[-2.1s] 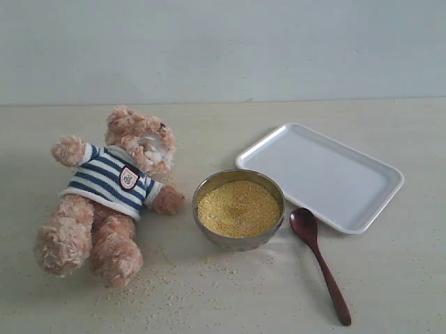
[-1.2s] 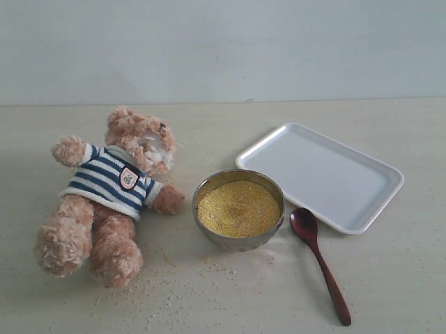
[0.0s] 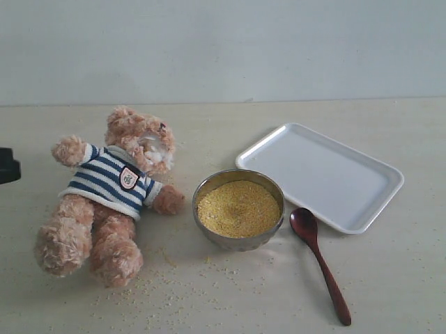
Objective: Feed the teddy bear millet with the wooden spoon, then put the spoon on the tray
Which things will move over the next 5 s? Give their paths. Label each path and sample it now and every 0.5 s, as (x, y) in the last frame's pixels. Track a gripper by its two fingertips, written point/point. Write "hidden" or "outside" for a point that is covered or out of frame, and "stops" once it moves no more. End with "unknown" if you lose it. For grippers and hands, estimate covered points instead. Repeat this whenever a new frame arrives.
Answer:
teddy bear in striped sweater: (108, 196) (108, 196) (109, 194) (107, 193) (91, 217) (68, 256) (70, 260) stops
left gripper: (19, 171)/(12, 154) (89, 173)/(73, 152) (118, 182)/(101, 164) (115, 190)/(102, 173) (88, 217)/(77, 202) (53, 261)/(38, 249) (56, 268)/(40, 255) stops

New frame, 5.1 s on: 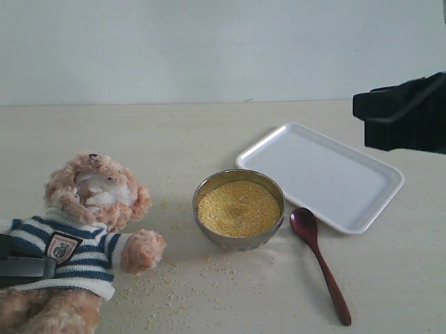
dark red wooden spoon: (321, 263) (321, 263) (321, 263) (321, 263) (321, 263) (321, 263) (321, 263) (321, 263) (320, 264) (340, 253) (356, 203)
right gripper: (367, 134)/(355, 106) (367, 174)/(358, 140) (366, 189)/(361, 162) (368, 243)/(369, 211) (358, 300)/(371, 265) (315, 298)/(350, 281) (320, 291)/(348, 273) (324, 303)/(348, 288) (331, 305)/(348, 294) (360, 288)/(372, 279) (381, 227)/(390, 217)

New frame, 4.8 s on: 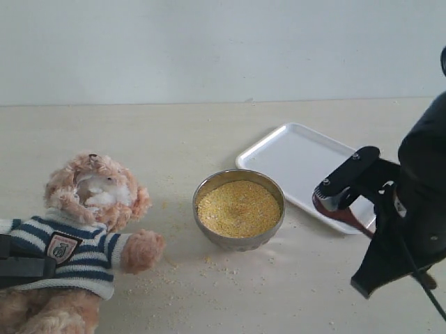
dark red wooden spoon: (371, 236) (332, 154) (289, 184) hidden hidden (277, 207) (261, 212) (266, 218) (279, 219) (267, 216) (229, 209)
right gripper: (397, 264)/(408, 255) (357, 171)/(362, 160) (314, 193)/(316, 181) (296, 205)/(298, 193) (287, 216)/(289, 204) (296, 217)/(298, 205) (284, 224)/(287, 212) (291, 233)/(296, 221) (300, 241)/(308, 228) (292, 243)/(301, 231) (257, 238)/(266, 225)

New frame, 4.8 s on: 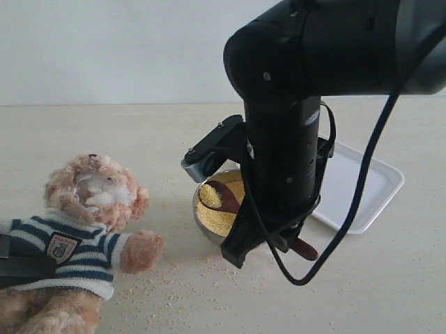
dark red wooden spoon: (255, 219) (189, 193) (148, 194) (137, 193) hidden hidden hidden hidden (282, 181) (268, 189) (264, 196)
right gripper: (282, 248)/(291, 235) (220, 224)/(230, 211) (184, 223)/(193, 209) (172, 213)/(178, 199) (160, 197)/(161, 182) (149, 184)/(149, 170) (157, 180)/(157, 166) (238, 188)/(240, 175) (305, 196)/(308, 183) (292, 197)/(293, 185) (288, 205)/(290, 192)

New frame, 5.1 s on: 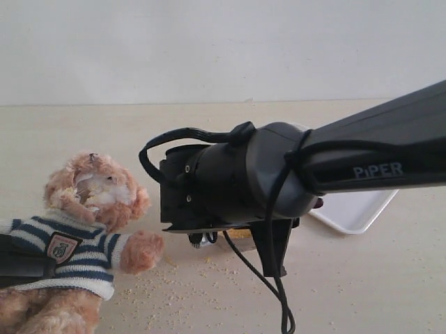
dark red wooden spoon: (263, 197) (241, 205) (241, 224) (253, 212) (245, 223) (238, 223) (235, 213) (198, 213) (142, 210) (129, 194) (131, 188)
metal bowl of millet: (237, 209) (227, 209) (220, 208) stops
right gripper: (287, 207)/(289, 194) (265, 216)/(268, 204) (263, 240)/(268, 228) (276, 230)/(282, 218) (269, 247)/(278, 235) (261, 249)/(271, 238) (259, 241)/(269, 229) (226, 243)/(236, 231) (171, 241)/(181, 228) (159, 222)/(168, 208) (162, 209)/(168, 195)

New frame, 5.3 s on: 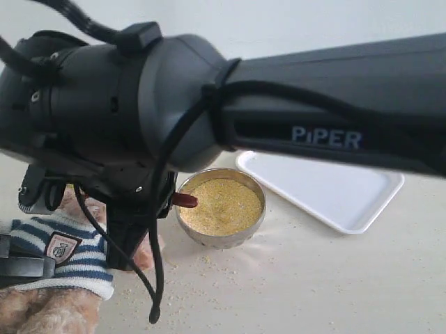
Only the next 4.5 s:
dark red wooden spoon: (129, 188) hidden hidden (115, 161) (193, 174) (270, 188) (288, 194) (260, 191) (243, 144) (262, 139)
right gripper: (160, 204)/(163, 190) (146, 186)/(146, 173) (138, 177)/(138, 164) (150, 170)/(150, 156) (226, 187)/(228, 174) (302, 205)/(306, 192) (315, 217)/(322, 205) (279, 226)/(290, 217) (255, 193)/(268, 188) (274, 189)/(288, 182)

